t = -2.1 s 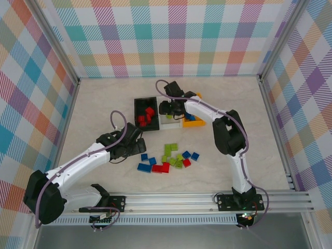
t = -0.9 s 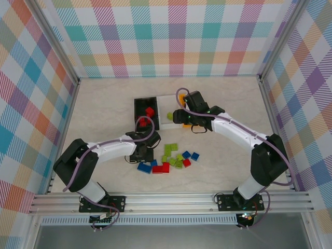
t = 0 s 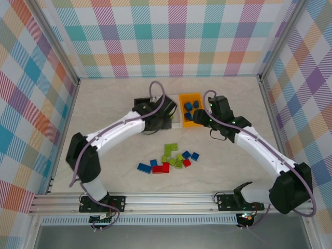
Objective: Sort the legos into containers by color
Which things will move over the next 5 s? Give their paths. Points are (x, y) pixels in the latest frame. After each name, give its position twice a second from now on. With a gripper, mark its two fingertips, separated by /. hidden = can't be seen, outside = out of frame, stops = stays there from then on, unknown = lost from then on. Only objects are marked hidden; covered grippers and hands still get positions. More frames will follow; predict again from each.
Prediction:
long blue brick: (144, 168) (144, 168) (144, 168) (144, 168) (144, 168) hidden hidden hidden (197, 113) stops
robot's left gripper: (160, 124)/(166, 124) (188, 104)/(193, 104) (181, 107)/(197, 106) (115, 128)/(134, 119) (90, 140)/(108, 128) (92, 140)/(111, 128) (100, 138)/(118, 127) (128, 142)/(146, 137) (144, 152)/(160, 152) (151, 160)/(163, 162) (145, 168)/(160, 171)
robot's right gripper: (195, 116)/(206, 118) (202, 124)/(213, 126) (198, 126)/(210, 128) (158, 164)/(168, 158) (138, 171)/(145, 161) (143, 171)/(146, 165) (149, 144)/(153, 140) (189, 106)/(194, 106) (184, 103)/(195, 104) (188, 109)/(199, 110) (189, 109)/(200, 111)

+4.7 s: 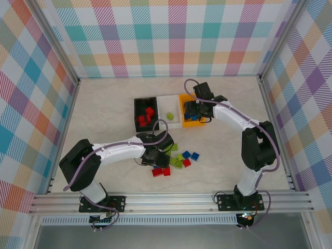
long red brick: (158, 172) (155, 173) (155, 173) hidden hidden hidden hidden (142, 109) stops
long red brick: (167, 171) (166, 175) (172, 177) (173, 177) (173, 177) (173, 177) (173, 177) (173, 177) hidden hidden hidden
robot's left gripper: (151, 163)/(164, 165) (144, 167)/(161, 171) (151, 169)/(168, 175) (144, 170)/(160, 176) (150, 174)/(158, 177) (141, 139)/(150, 138) (144, 111)/(152, 111) (139, 107)/(155, 106) (126, 111)/(146, 104) (110, 145)/(129, 137) (113, 155)/(131, 146)
robot's right gripper: (189, 110)/(200, 112) (189, 109)/(200, 111) (189, 111)/(200, 112) (189, 111)/(200, 112) (190, 111)/(201, 113) (192, 115)/(203, 117) (192, 125)/(203, 126) (173, 158)/(184, 154) (171, 182)/(181, 174) (167, 169)/(171, 166) (147, 111)/(151, 110)

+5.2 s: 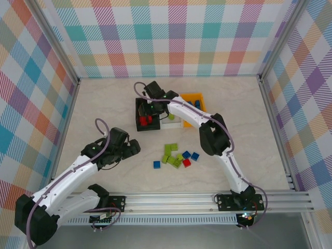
small blue brick: (157, 164) (157, 164) hidden hidden hidden hidden hidden (188, 109) stops
robot's left gripper: (118, 155)/(136, 147) (137, 157)/(156, 156) (149, 165)/(161, 167) (153, 162)/(158, 163) (179, 114)/(184, 114) (189, 108)/(200, 108) (177, 109)/(195, 109) (141, 133)/(160, 131) (132, 136)/(151, 133) (130, 138)/(150, 135) (129, 140)/(149, 137)
robot's right gripper: (142, 113)/(150, 111) (151, 110)/(162, 109) (175, 120)/(186, 119) (178, 118)/(190, 117) (197, 128)/(209, 130) (201, 135)/(214, 137) (195, 141)/(207, 142) (191, 160)/(203, 159) (192, 156)/(202, 154) (197, 153)/(207, 153) (197, 150)/(204, 150)

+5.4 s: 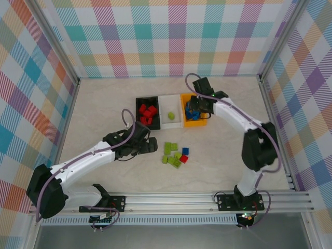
small green brick: (164, 159) (164, 159) (164, 160) hidden hidden hidden hidden (176, 110) stops
robot's left gripper: (134, 148)/(153, 145) (151, 156)/(166, 157) (164, 156)/(168, 157) (160, 146)/(164, 147) (169, 103)/(172, 103) (165, 104)/(172, 105) (158, 104)/(178, 104) (127, 139)/(147, 136) (113, 138)/(133, 132) (113, 138)/(133, 133) (122, 148)/(141, 143)
robot's right gripper: (192, 106)/(198, 107) (187, 101)/(198, 103) (192, 107)/(203, 109) (194, 110)/(205, 112) (197, 123)/(208, 126) (190, 140)/(201, 141) (182, 150)/(192, 150) (172, 151)/(179, 149) (176, 155)/(180, 153) (177, 148)/(179, 147) (169, 103)/(172, 103)

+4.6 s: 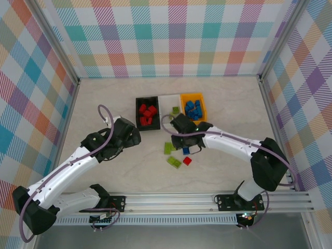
long green brick: (168, 148) (168, 148) hidden hidden hidden hidden hidden hidden (168, 114) stops
robot's left gripper: (114, 139)/(134, 134) (125, 149)/(143, 145) (145, 152)/(161, 152) (159, 151)/(173, 154) (162, 150)/(169, 151) (159, 144)/(164, 145) (172, 106)/(177, 106) (164, 109)/(178, 108) (134, 112)/(154, 107) (122, 142)/(141, 136) (125, 143)/(143, 137)
robot's right gripper: (176, 142)/(179, 141) (168, 103)/(171, 103) (168, 104)/(179, 104) (182, 115)/(192, 115) (184, 113)/(194, 113) (189, 111)/(199, 112) (195, 119)/(205, 121) (189, 129)/(200, 130) (167, 141)/(179, 140) (168, 148)/(177, 146) (169, 137)/(175, 136)

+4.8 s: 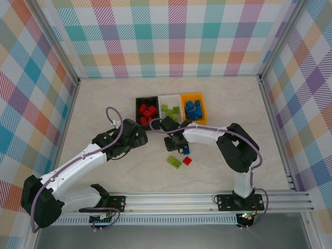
small blue brick: (186, 151) (186, 151) (186, 151) (186, 151) hidden hidden hidden hidden (195, 106) (195, 106) hidden
robot's left gripper: (123, 142)/(142, 136) (129, 145)/(147, 140) (134, 149)/(153, 146) (135, 149)/(153, 146) (135, 149)/(153, 147) (137, 150)/(155, 148) (138, 151)/(157, 149) (129, 144)/(149, 141) (117, 141)/(137, 137) (117, 142)/(137, 138) (120, 144)/(140, 141)
robot's right gripper: (170, 147)/(176, 146) (170, 102)/(175, 102) (165, 105)/(176, 105) (185, 152)/(197, 151) (179, 150)/(190, 150) (184, 142)/(189, 142) (188, 103)/(196, 104) (175, 124)/(187, 123) (164, 159)/(174, 153) (168, 162)/(172, 158) (167, 125)/(171, 123)

